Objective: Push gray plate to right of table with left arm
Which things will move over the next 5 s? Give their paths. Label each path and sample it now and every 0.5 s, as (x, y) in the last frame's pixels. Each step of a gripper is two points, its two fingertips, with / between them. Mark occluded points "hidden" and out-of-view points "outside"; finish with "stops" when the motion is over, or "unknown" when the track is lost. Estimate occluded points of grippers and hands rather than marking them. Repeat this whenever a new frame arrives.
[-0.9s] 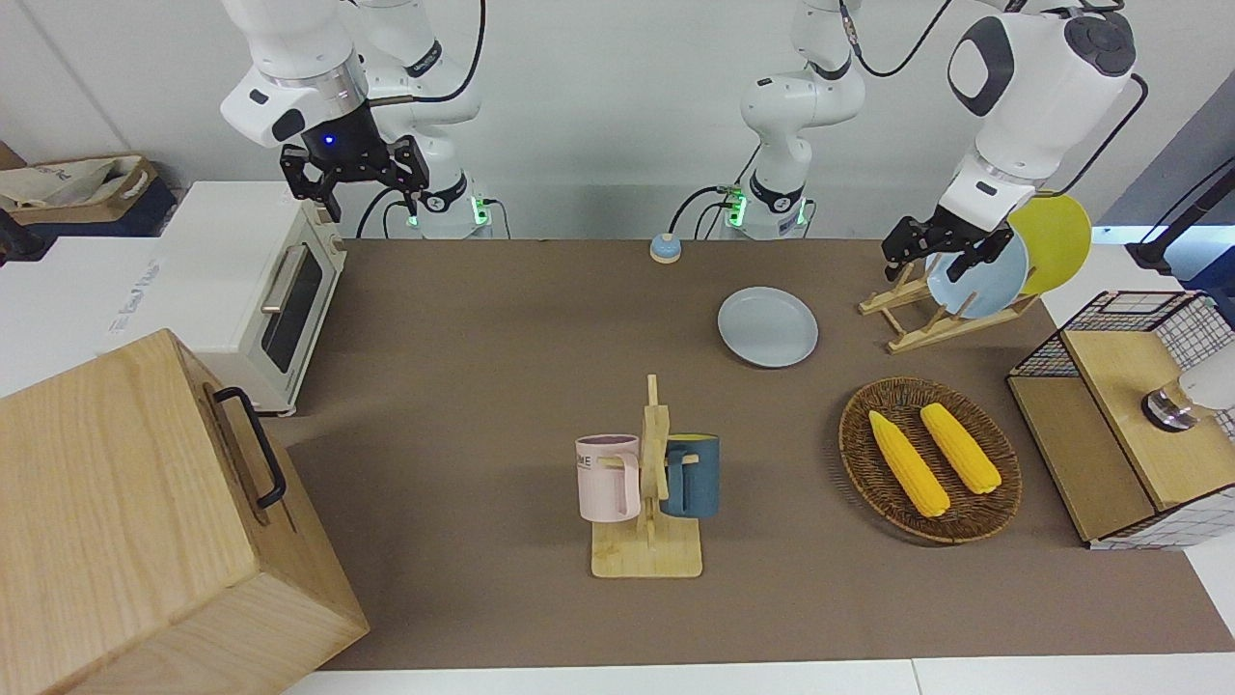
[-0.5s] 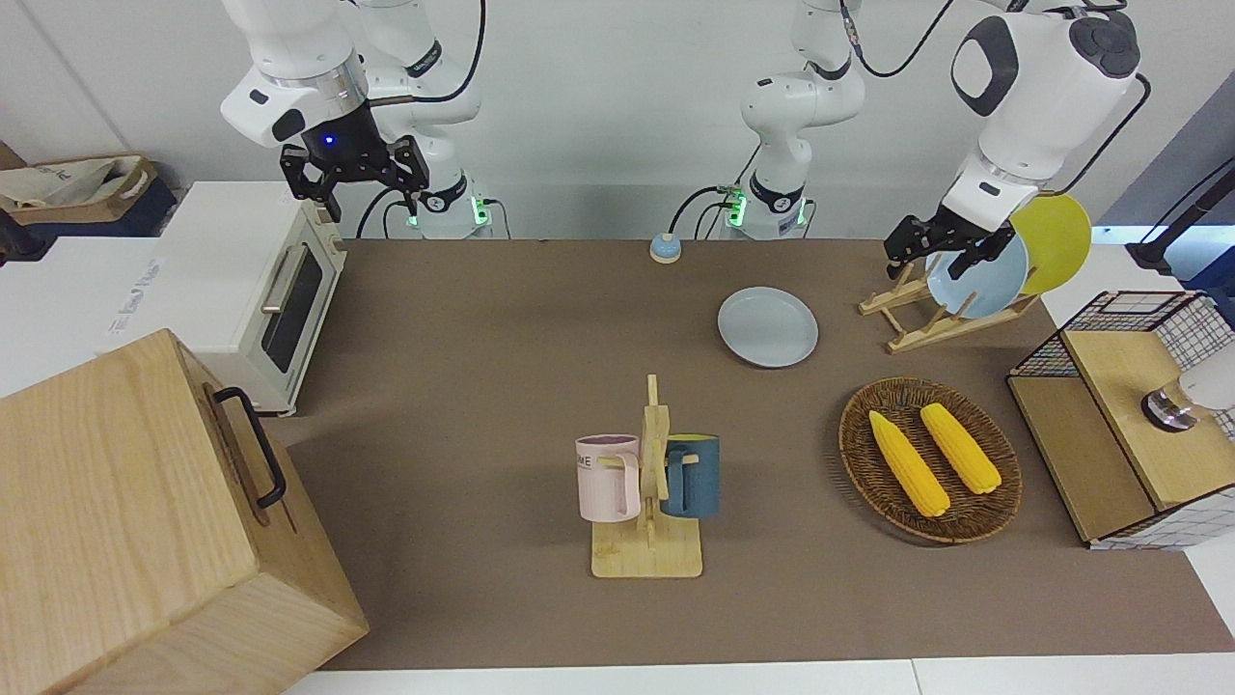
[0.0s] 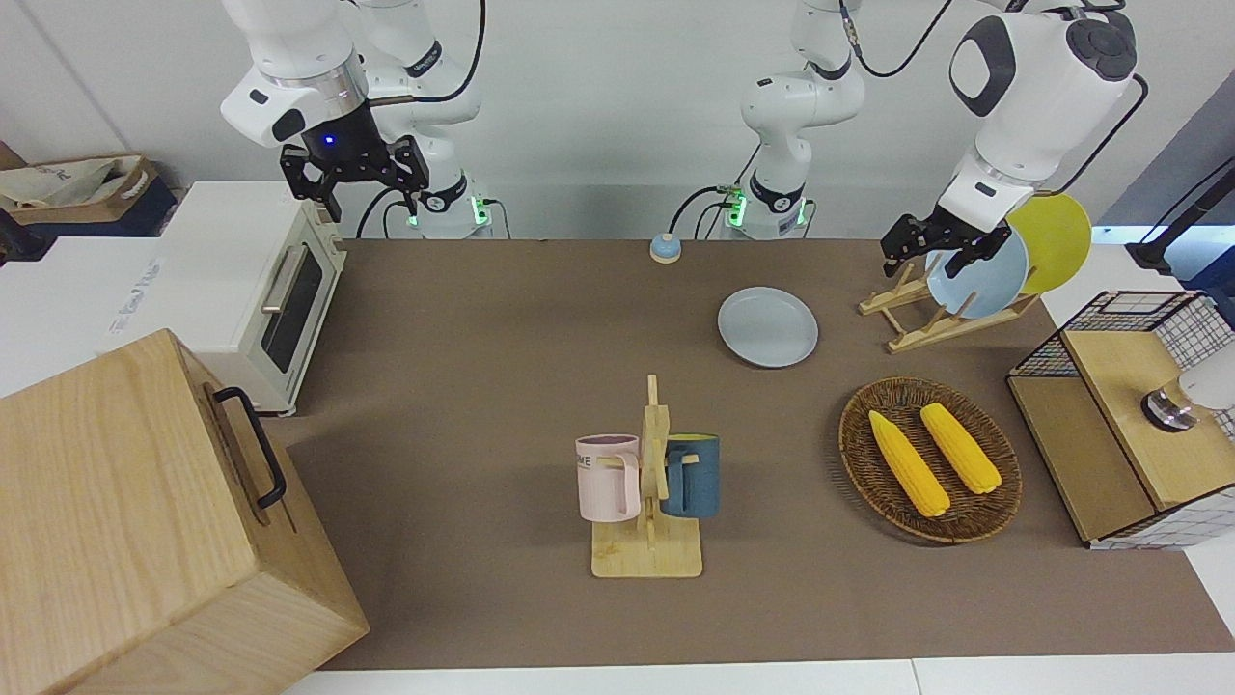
gray plate: (768, 326) (768, 326) (768, 326) (768, 326) (768, 326) (768, 326) (768, 326) (768, 328) (746, 332) (666, 343) (607, 352)
robot's left gripper: (888, 270)/(945, 270) (878, 274)/(932, 274) (841, 299)/(890, 298) (818, 314)/(863, 313) (800, 318)/(844, 318) (797, 325)/(831, 325) (811, 328)/(813, 328) (811, 328)/(813, 328) (772, 331)/(773, 331) (700, 342)/(701, 342) (637, 351)/(638, 351)

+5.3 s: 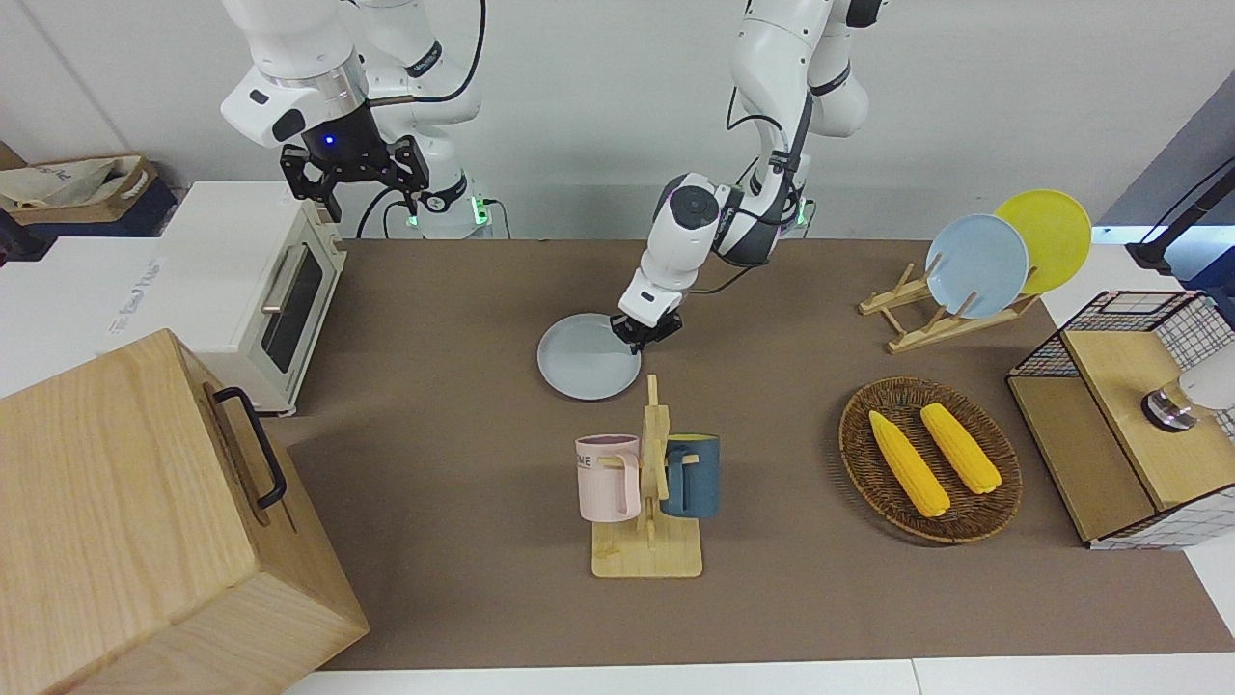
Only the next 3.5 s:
gray plate: (589, 355) (547, 359) stops
robot's left gripper: (611, 353)/(612, 353) (591, 353)/(592, 353) (590, 354)/(594, 353) (587, 357)/(621, 352) (634, 337)/(682, 332) (719, 312)/(771, 308) (790, 301)/(845, 295) (873, 277)/(930, 271)

